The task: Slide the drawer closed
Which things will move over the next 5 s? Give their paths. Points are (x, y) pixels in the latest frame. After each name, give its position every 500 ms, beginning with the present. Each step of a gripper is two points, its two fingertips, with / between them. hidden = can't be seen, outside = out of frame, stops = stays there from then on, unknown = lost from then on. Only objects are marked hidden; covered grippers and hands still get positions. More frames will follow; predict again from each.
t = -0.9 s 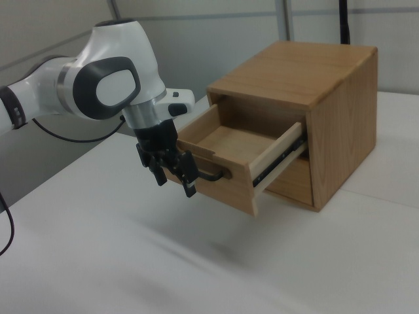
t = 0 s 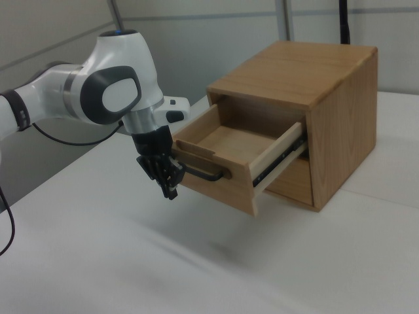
wooden drawer with black handle: (237, 154) (239, 153) (246, 146) (258, 134) (269, 123) (273, 119) (278, 114) stops
black robot gripper: (167, 196)/(173, 198) (181, 191)/(185, 192) (196, 181)/(200, 182) (218, 166)/(222, 168) (238, 154)/(242, 156) (247, 148)/(251, 149) (256, 141)/(259, 143) (241, 147)/(247, 149) (209, 162)/(219, 165) (177, 176)/(191, 181) (158, 183)/(178, 190)

